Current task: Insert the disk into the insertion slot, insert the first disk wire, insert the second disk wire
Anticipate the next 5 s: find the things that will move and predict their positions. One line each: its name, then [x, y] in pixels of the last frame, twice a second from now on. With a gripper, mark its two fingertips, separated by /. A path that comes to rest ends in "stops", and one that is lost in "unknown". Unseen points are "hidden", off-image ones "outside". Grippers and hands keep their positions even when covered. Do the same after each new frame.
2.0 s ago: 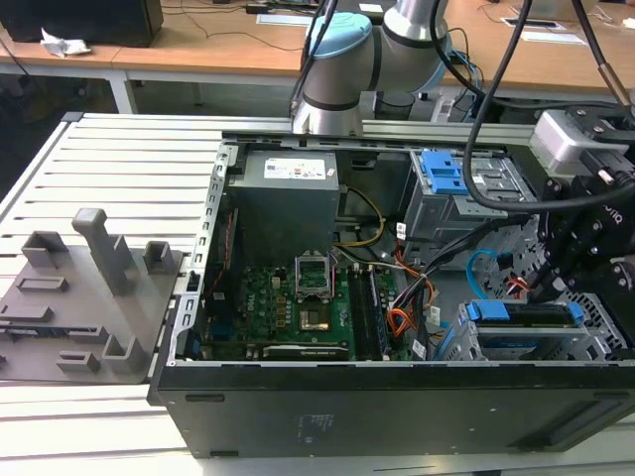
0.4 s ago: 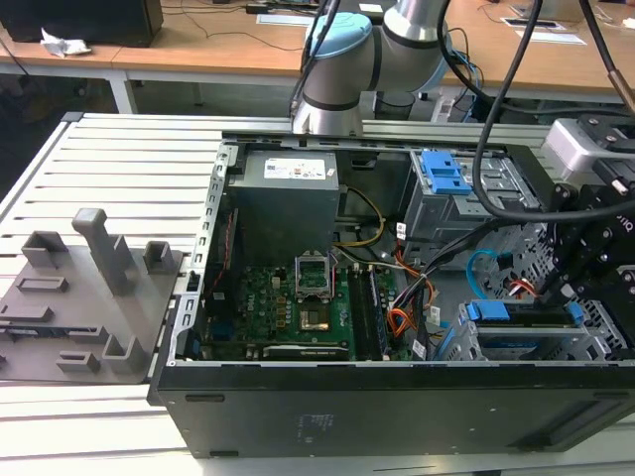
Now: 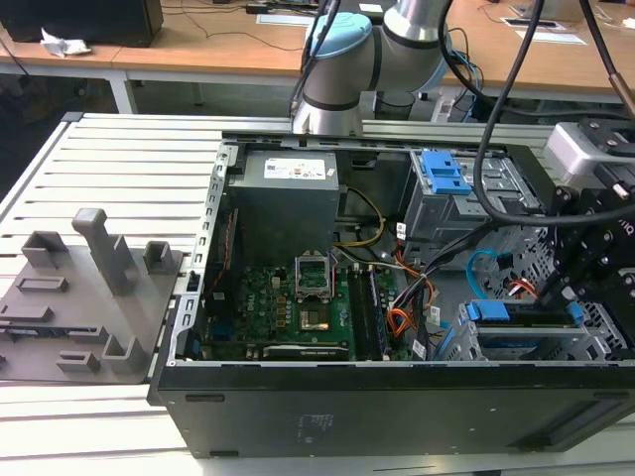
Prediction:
gripper: [551, 294]/[554, 299] [551, 295]/[553, 301] [550, 296]/[553, 301] [547, 290]/[557, 307] [555, 281]/[565, 298] [566, 267]/[577, 284] [571, 262]/[582, 279] [568, 256]/[586, 283] [566, 252]/[589, 286] [572, 263]/[581, 276] [576, 269]/[577, 270]

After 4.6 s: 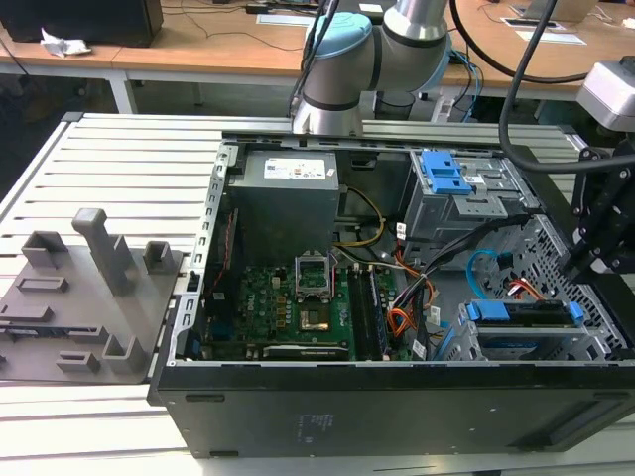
gripper: [574, 266]/[579, 274] [576, 269]/[577, 270] [557, 275]/[558, 275] [537, 278]/[538, 278] [537, 278]/[537, 278] [537, 278]/[537, 278] [535, 276]/[538, 281] [527, 270]/[536, 288] [504, 273]/[513, 290] [488, 250]/[496, 266] [485, 244]/[493, 259]

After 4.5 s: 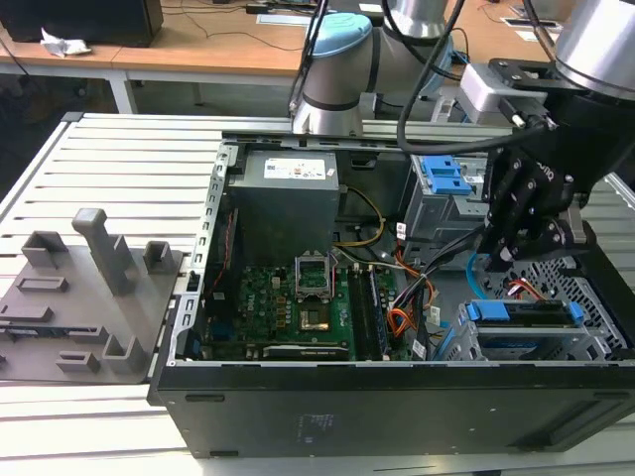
gripper: [488, 250]/[496, 266] [485, 244]/[493, 259] [492, 248]/[502, 263] [498, 249]/[508, 264] [502, 254]/[506, 260] [504, 255]/[506, 258] [503, 254]/[508, 260] [500, 251]/[509, 264] [500, 255]/[509, 268] [503, 259]/[506, 265] [504, 262]/[507, 266]

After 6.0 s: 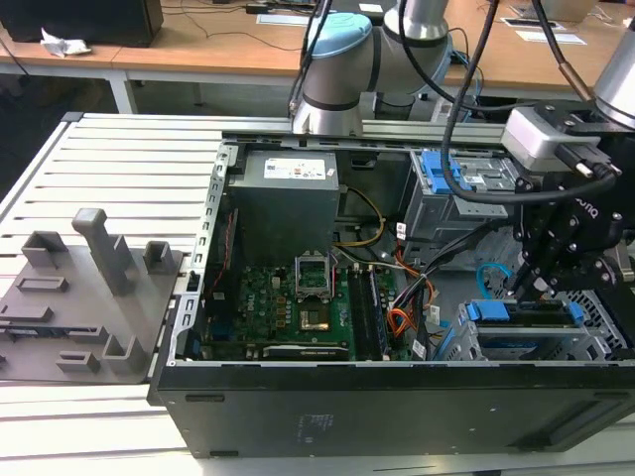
gripper: [523, 287]/[527, 292] [528, 292]/[532, 297] [530, 294]/[533, 299] [529, 295]/[533, 300] [530, 293]/[534, 298] [529, 292]/[532, 297] [529, 296]/[533, 301] [527, 300]/[531, 305] [527, 300]/[530, 306] [530, 290]/[538, 301] [544, 281]/[545, 281]

